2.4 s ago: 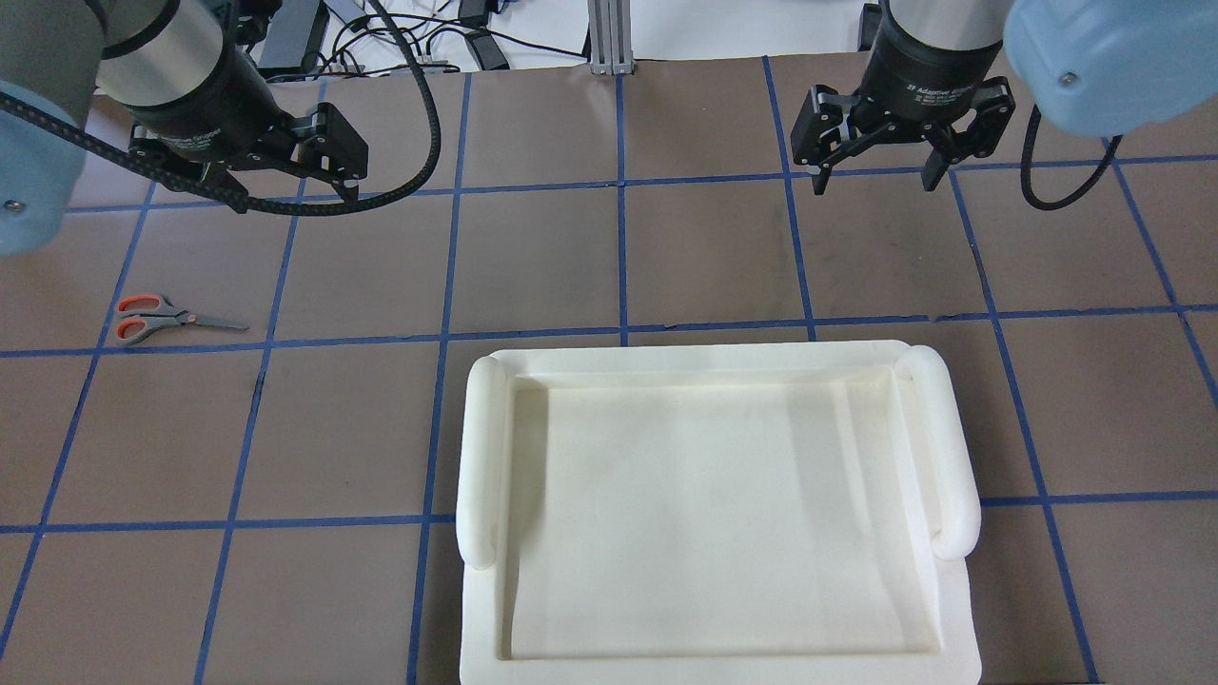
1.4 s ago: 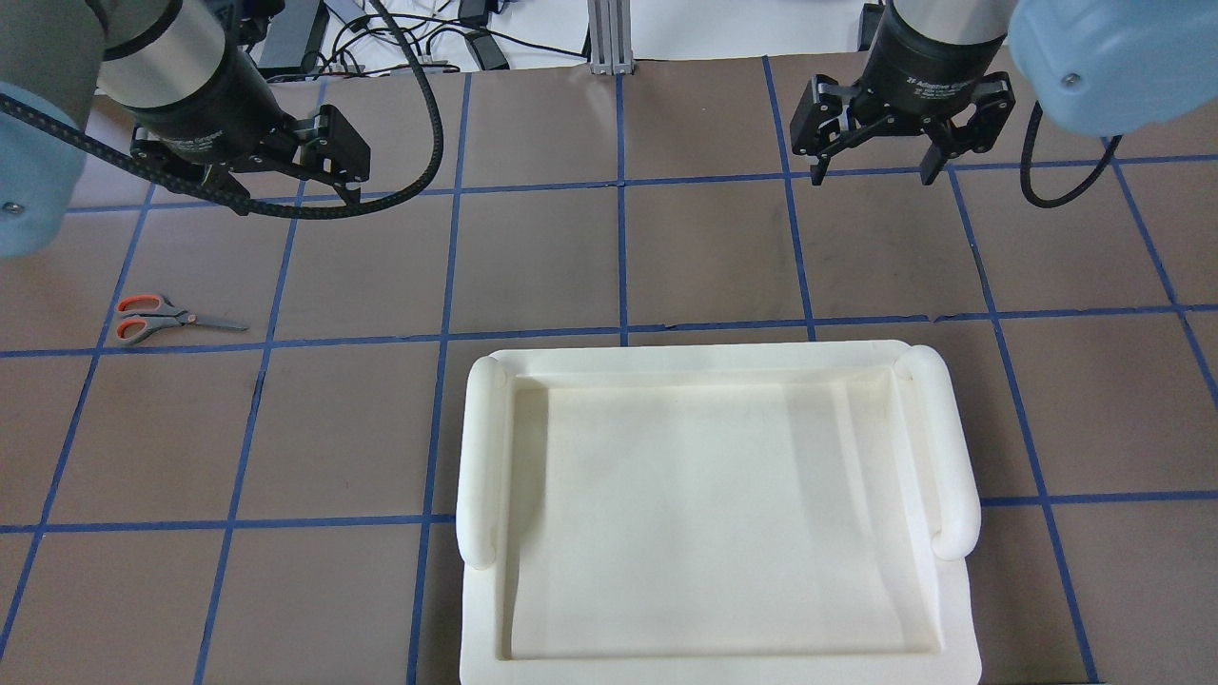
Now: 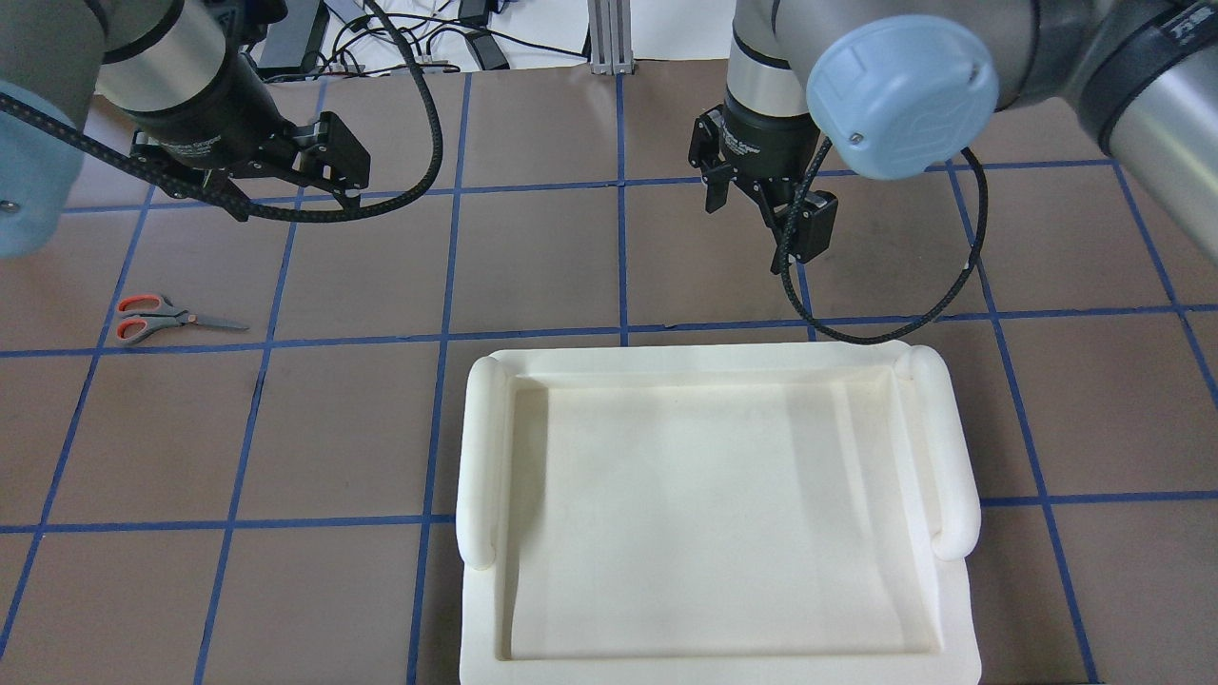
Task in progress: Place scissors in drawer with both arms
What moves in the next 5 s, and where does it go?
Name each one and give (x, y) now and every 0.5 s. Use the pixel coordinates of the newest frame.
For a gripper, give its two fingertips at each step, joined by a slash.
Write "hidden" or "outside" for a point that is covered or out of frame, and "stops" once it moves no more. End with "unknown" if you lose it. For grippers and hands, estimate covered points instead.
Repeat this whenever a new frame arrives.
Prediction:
robot's left gripper: (253, 213)/(354, 207) (245, 208)/(345, 210) (183, 216)/(266, 245) (123, 266)/(168, 315) (166, 273)/(174, 331) (205, 267)/(187, 325) (190, 284)/(164, 340) (180, 294)/(157, 349) (186, 294)/(165, 348) (188, 295)/(169, 347) (186, 304)/(174, 337)
robot's right gripper: (729, 205)/(793, 260) (677, 238)/(720, 297) (660, 261)/(691, 320) (655, 276)/(679, 333) (656, 289)/(679, 345) (661, 300)/(680, 354) (663, 306)/(681, 359) (666, 317)/(683, 369) (667, 323)/(685, 374) stops

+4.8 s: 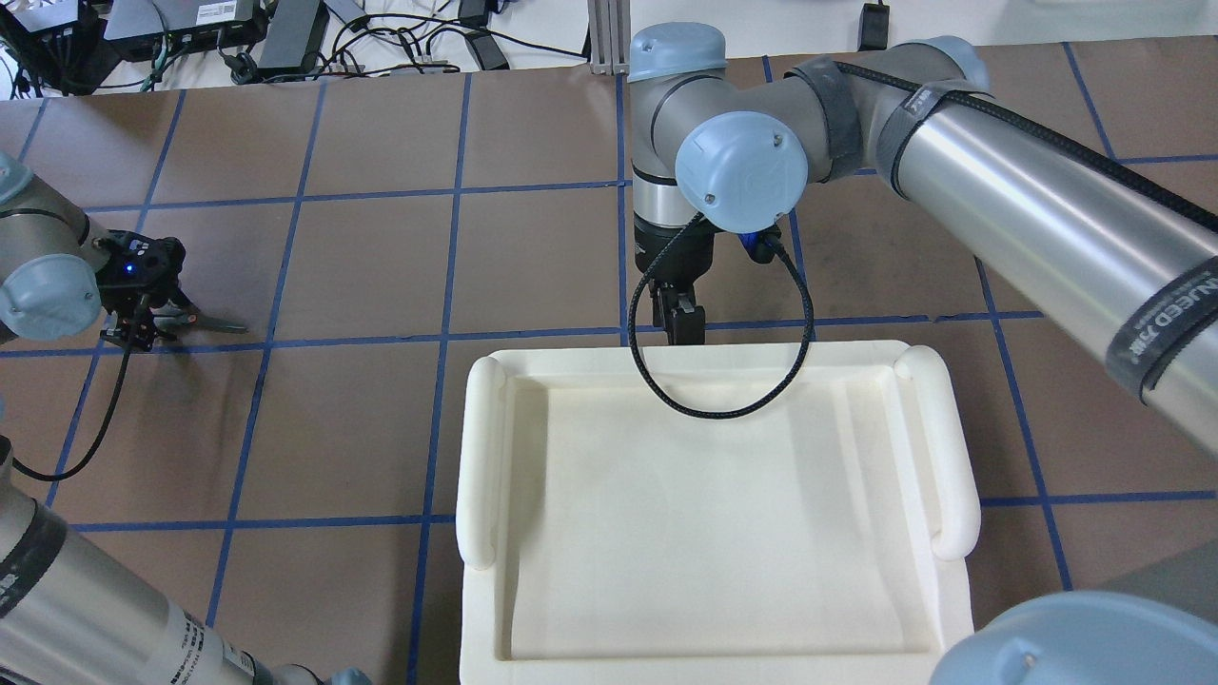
orange-handled scissors: (173, 320) (173, 319) (173, 317) (166, 300) (158, 267) (189, 226) (280, 211) (344, 218) stops
wooden drawer with white handle: hidden hidden hidden hidden hidden hidden (676, 419) (673, 405) (673, 392) (674, 382) (675, 372)
robot's left gripper: (187, 299)/(171, 342) (185, 309)/(177, 331) (181, 303)/(173, 325) (173, 279)/(165, 303) (163, 249)/(155, 275) (194, 207)/(186, 235) (293, 200)/(289, 230) (369, 209)/(366, 239) stops
robot's right gripper: (665, 328)/(681, 379) (665, 332)/(681, 382) (664, 334)/(681, 383) (662, 331)/(680, 380) (656, 315)/(675, 366) (653, 305)/(675, 356) (652, 298)/(676, 349) (648, 283)/(672, 334) (646, 272)/(671, 322) (645, 262)/(671, 312) (646, 249)/(672, 299)

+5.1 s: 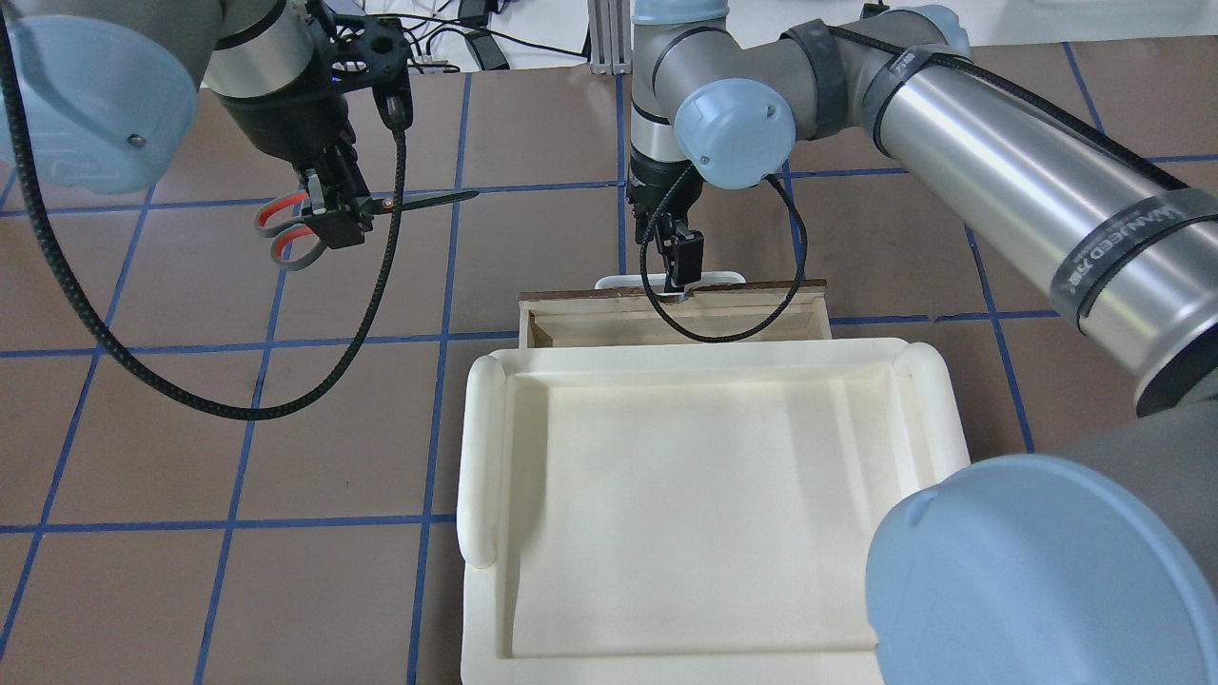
wooden drawer with white handle: (676, 369) (676, 362) (676, 355) (678, 349) (681, 342) (681, 337) (680, 335) stops
robot's right gripper: (647, 247)/(673, 296) (646, 243)/(675, 292) (645, 237)/(674, 285) (642, 226)/(673, 274) (650, 223)/(681, 270) (654, 215)/(685, 262) (652, 214)/(684, 261) (649, 213)/(682, 259) (646, 209)/(681, 254) (645, 211)/(681, 256) (642, 196)/(689, 239)

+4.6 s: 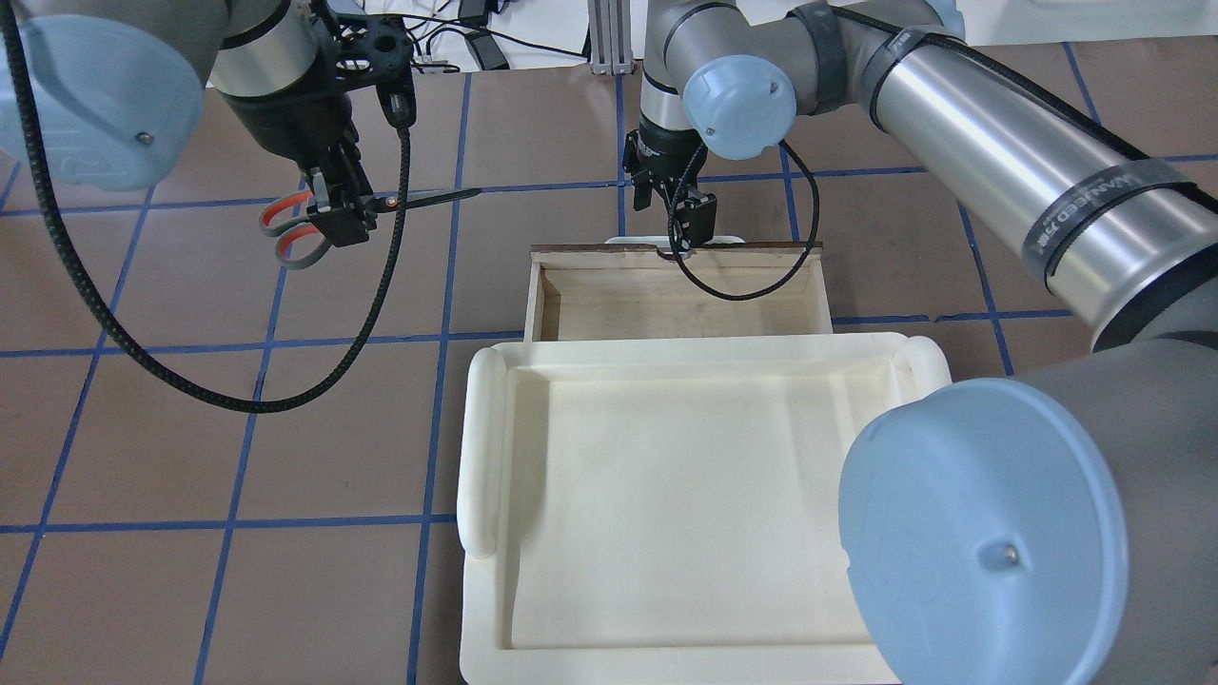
orange-handled scissors: (356, 213) (356, 215) (364, 218) (438, 237) (515, 257) (593, 277) (639, 298) (649, 315) (655, 323) (657, 330) (660, 342)
robot's left gripper: (367, 203)/(370, 234) (367, 204)/(371, 234) (375, 210)/(378, 240) (444, 225)/(445, 255) (526, 246)/(527, 276) (608, 260)/(611, 288) (647, 288)/(650, 316) (655, 305)/(657, 333) (661, 313)/(663, 341) (660, 325)/(662, 352) (664, 332)/(666, 359)
robot's right gripper: (645, 211)/(681, 256) (641, 192)/(691, 234) (680, 147)/(753, 177) (798, 122)/(887, 127) (840, 129)/(936, 119) (884, 127)/(979, 110) (879, 115)/(979, 106) (879, 115)/(982, 108) (857, 118)/(961, 111) (862, 122)/(969, 114) (866, 129)/(975, 120)

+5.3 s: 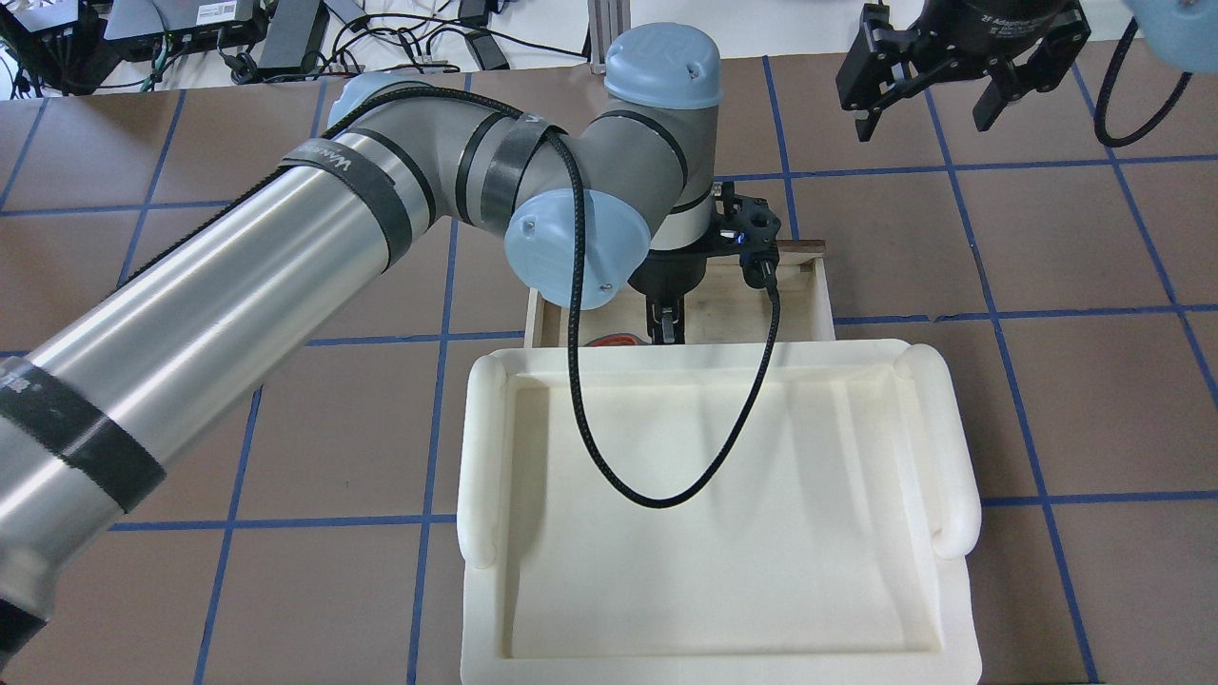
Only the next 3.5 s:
robot's left gripper: (663, 332)/(666, 366) (661, 305)/(667, 369) (601, 236)/(618, 301) (471, 175)/(518, 228) (360, 145)/(445, 170) (291, 156)/(391, 161) (252, 172)/(355, 171) (252, 178)/(355, 178)
robot's right gripper: (865, 131)/(973, 122) (863, 132)/(971, 123) (836, 140)/(942, 133) (833, 156)/(939, 149) stops

